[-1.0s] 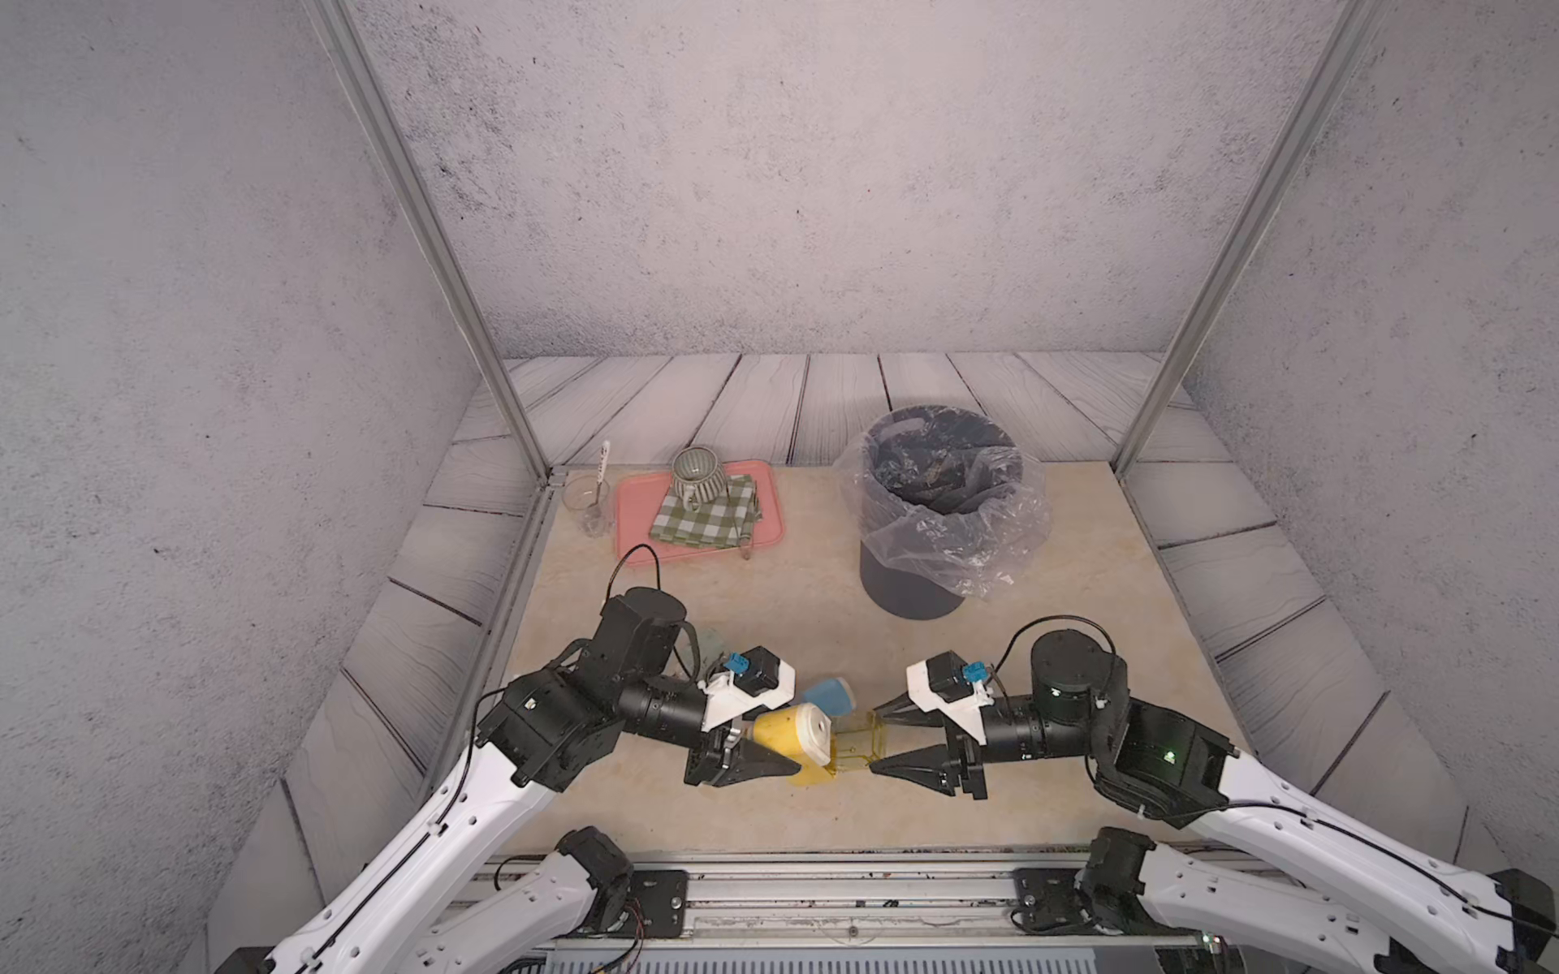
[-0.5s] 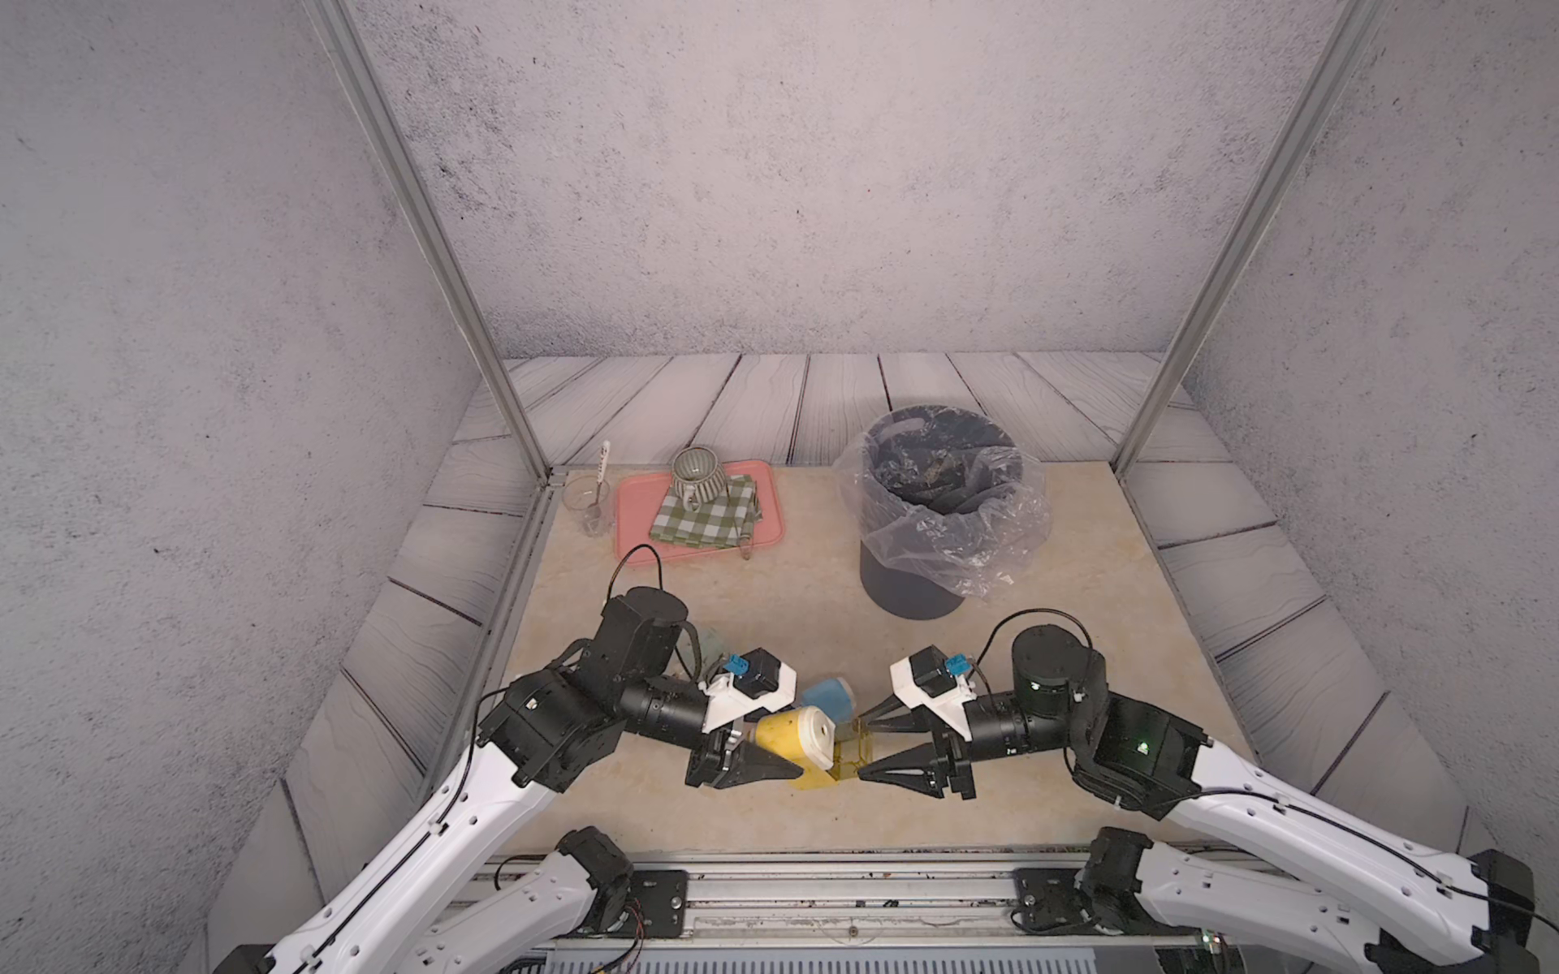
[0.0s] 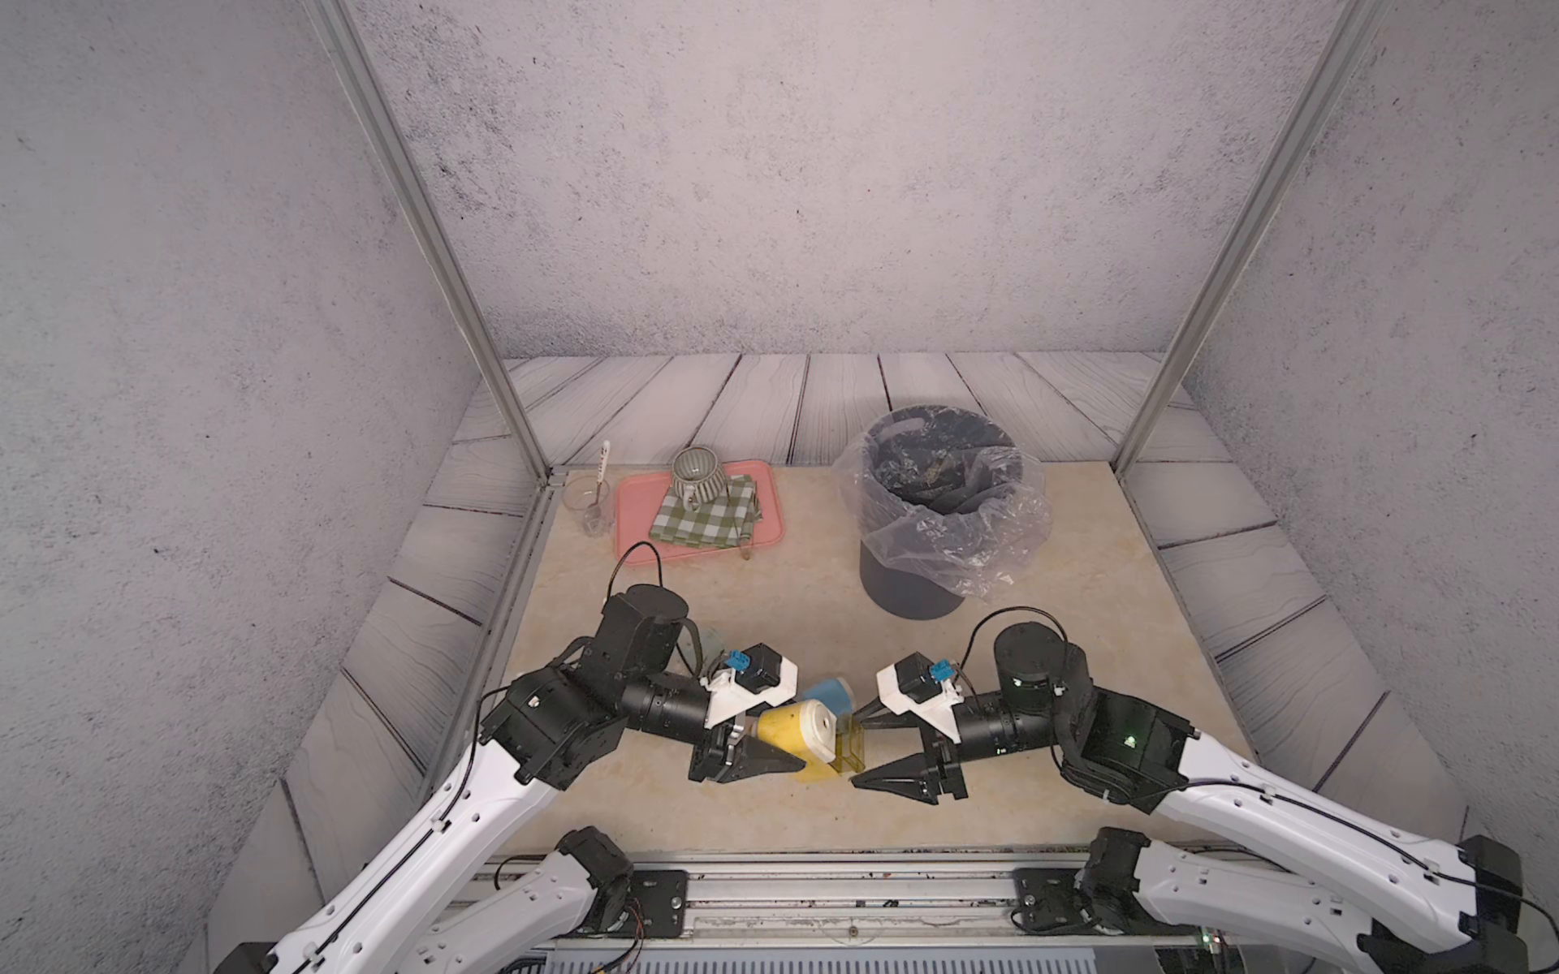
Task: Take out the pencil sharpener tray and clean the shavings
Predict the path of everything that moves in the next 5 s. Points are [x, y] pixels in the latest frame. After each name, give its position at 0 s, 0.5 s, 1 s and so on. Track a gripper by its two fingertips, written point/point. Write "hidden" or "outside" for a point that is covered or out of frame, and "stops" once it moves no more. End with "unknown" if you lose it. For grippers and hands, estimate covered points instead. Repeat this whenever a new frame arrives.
yellow pencil sharpener: [799, 735] [801, 733] [801, 733] [801, 735] [799, 735] [813, 653] [741, 579] [758, 575] [776, 575] [770, 592] [767, 597]
transparent yellow shavings tray: [843, 745] [845, 741] [847, 740] [832, 747] [826, 748] [830, 666] [751, 580] [768, 575] [784, 571] [776, 587] [772, 592]
left gripper: [806, 765]/[796, 709] [809, 760]/[799, 706] [809, 760]/[799, 706] [809, 764]/[797, 708] [809, 765]/[796, 709] [822, 678]/[806, 629] [748, 592]/[731, 562] [768, 585]/[745, 560] [785, 584]/[761, 560] [784, 600]/[755, 580] [782, 604]/[753, 584]
right gripper: [853, 782]/[850, 721] [882, 770]/[882, 723] [873, 751]/[873, 728] [845, 745]/[840, 726] [838, 743]/[833, 726] [913, 699]/[926, 666] [980, 676]/[1004, 646] [982, 682]/[1009, 649] [980, 688]/[1009, 652] stops

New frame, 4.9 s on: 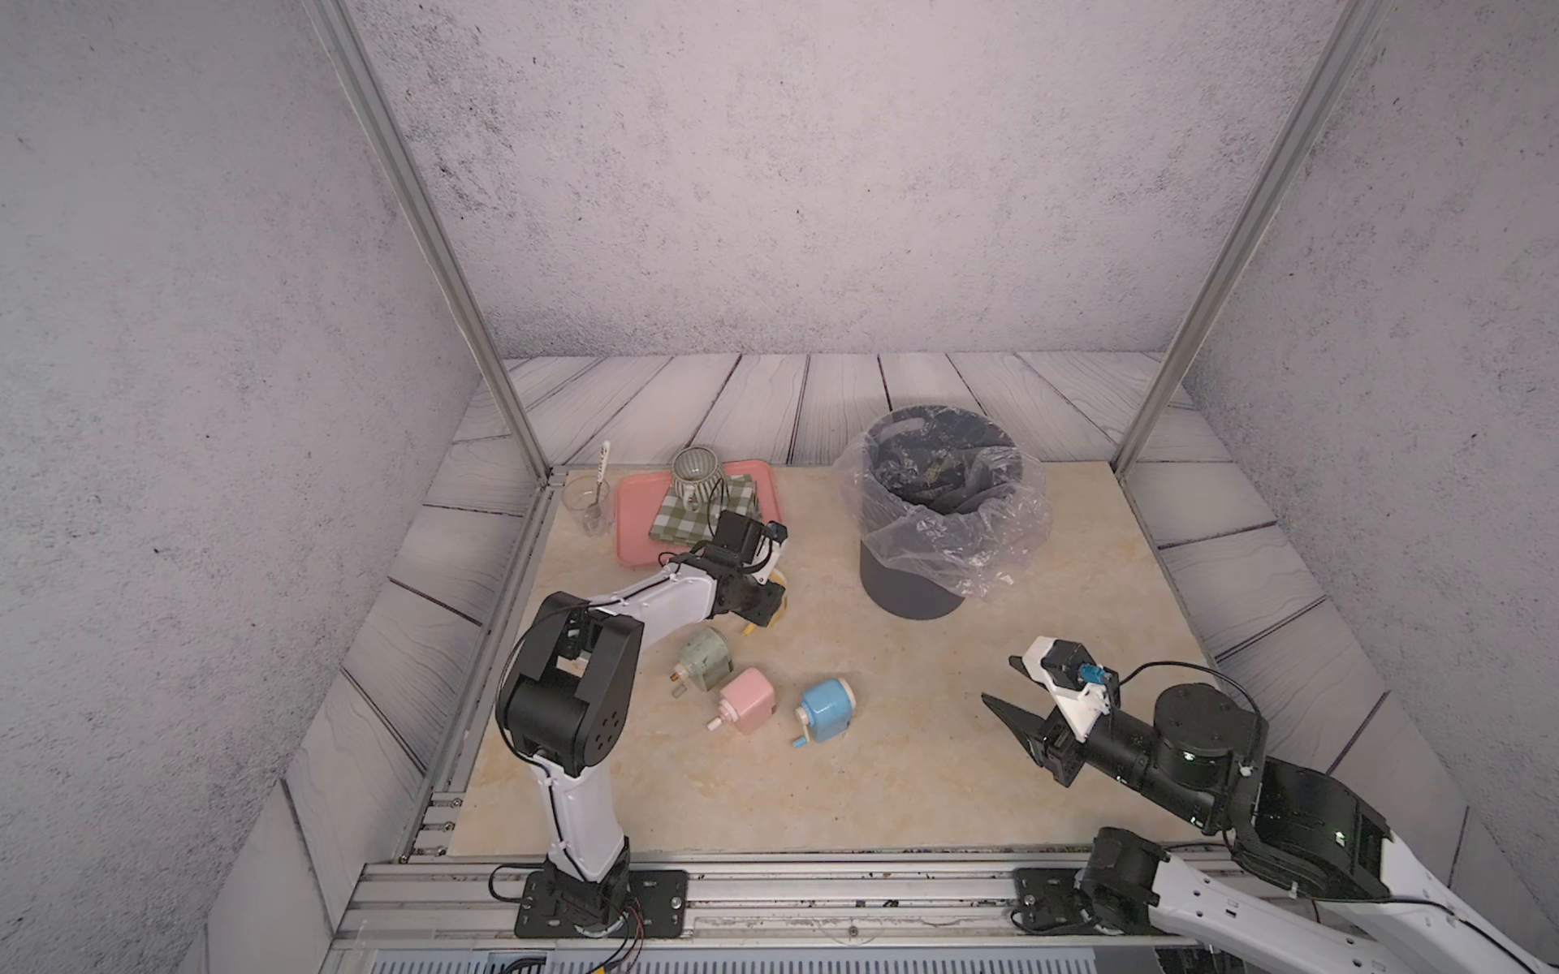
left gripper: [782, 604]/[753, 584] [782, 604]/[753, 584] [791, 602]/[747, 579] [784, 577]/[738, 555] [714, 560]/[650, 545] [631, 562]/[558, 560] [625, 572]/[554, 570] [619, 581]/[550, 580] [619, 584]/[548, 584] [626, 589]/[554, 589] [649, 598]/[578, 596]
right gripper: [979, 694]/[1009, 657] [979, 696]/[1009, 657] [979, 698]/[1009, 659] [972, 706]/[1013, 653] [974, 660]/[1050, 614] [1094, 592]/[1177, 604] [1075, 586]/[1156, 595] [1057, 580]/[1136, 586] [1035, 593]/[1110, 598] [1014, 598]/[1085, 601] [1006, 593]/[1078, 595]

